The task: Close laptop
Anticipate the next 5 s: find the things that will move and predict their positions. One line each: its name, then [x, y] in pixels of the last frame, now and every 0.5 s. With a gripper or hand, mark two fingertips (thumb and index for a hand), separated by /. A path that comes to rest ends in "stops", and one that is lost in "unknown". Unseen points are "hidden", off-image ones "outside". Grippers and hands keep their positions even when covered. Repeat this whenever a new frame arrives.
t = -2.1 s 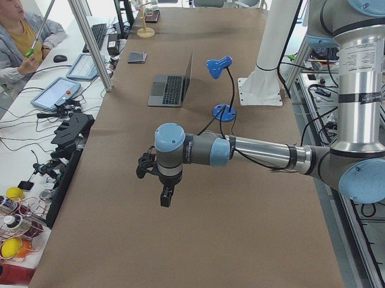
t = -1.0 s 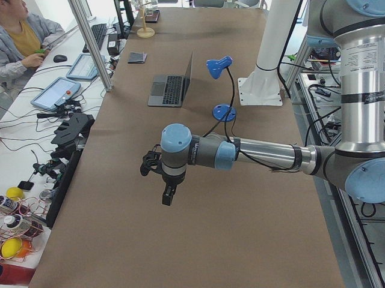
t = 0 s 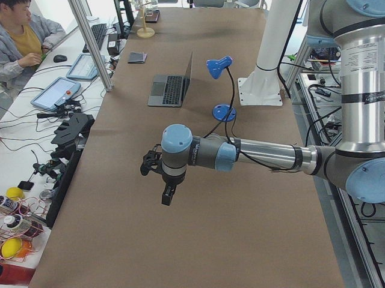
hand on the left: [39, 55]/[42, 59] [42, 58]/[44, 61] [43, 60]/[46, 63] [44, 60]/[46, 63] [44, 60]/[46, 63] [50, 57]/[54, 61] [60, 52]/[65, 57] stops
robot's left gripper: [168, 202]/[176, 182] [169, 196]/[177, 177] [172, 171]/[175, 159] [178, 128]/[178, 128] [189, 95]/[189, 95] [199, 86]/[199, 86] [199, 83]/[199, 83] [196, 80]/[196, 80] [194, 80]/[194, 80] stops
robot's right gripper: [190, 8]/[188, 3] [190, 9]/[187, 5] [190, 15]/[189, 12] [194, 23]/[194, 23] [204, 37]/[204, 37] [206, 48]/[206, 48] [199, 52]/[199, 52] [192, 54]/[192, 54] [190, 52]/[190, 52] [190, 52]/[190, 52] [194, 54]/[194, 54]

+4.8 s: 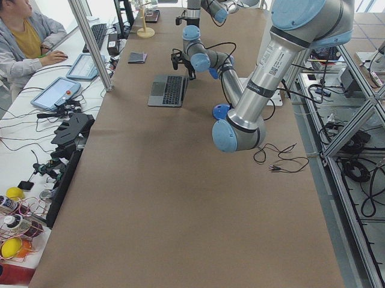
hand on the left: [60, 52]/[68, 57] [60, 52]/[68, 57] [60, 52]/[68, 57] [60, 52]/[68, 57] [60, 52]/[68, 57] [60, 52]/[68, 57] [60, 53]/[67, 57] [50, 54]/[55, 58] [44, 55]/[47, 58] stops
hand on the right: [42, 50]/[46, 55] [51, 44]/[55, 46] [60, 38]/[65, 37] [70, 32]/[76, 30] [87, 31]/[94, 28] [90, 30]/[97, 28] [75, 31]/[82, 30] [52, 44]/[56, 46] [38, 52]/[39, 57] stops
robot's left gripper: [191, 80]/[191, 80] [191, 80]/[191, 80] [190, 80]/[190, 80] [181, 80]/[181, 80] [166, 81]/[166, 81] [155, 87]/[155, 87] [153, 97]/[153, 97] [154, 100]/[154, 100] [152, 95]/[152, 95] [153, 97]/[153, 97] [154, 125]/[154, 125]
robot's right gripper: [192, 52]/[192, 52] [195, 56]/[195, 56] [189, 56]/[189, 56] [181, 56]/[181, 56] [170, 60]/[170, 60] [159, 66]/[159, 66] [155, 73]/[155, 73] [156, 76]/[156, 76] [156, 72]/[156, 72] [163, 43]/[163, 43] [177, 23]/[177, 23]

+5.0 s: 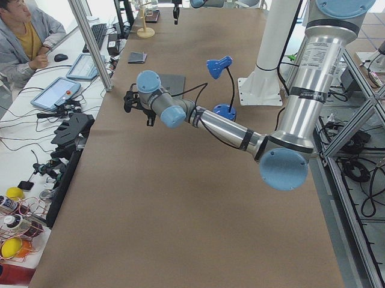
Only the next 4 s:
robot's left gripper: [153, 121]/[153, 121] [165, 161]/[166, 160] [178, 194]/[181, 179] [186, 218]/[190, 196] [187, 220]/[192, 198] [188, 212]/[191, 189] [188, 209]/[192, 187] [184, 206]/[188, 184] [183, 207]/[187, 185]
robot's right gripper: [176, 24]/[176, 24] [190, 12]/[190, 12] [195, 4]/[194, 0] stops

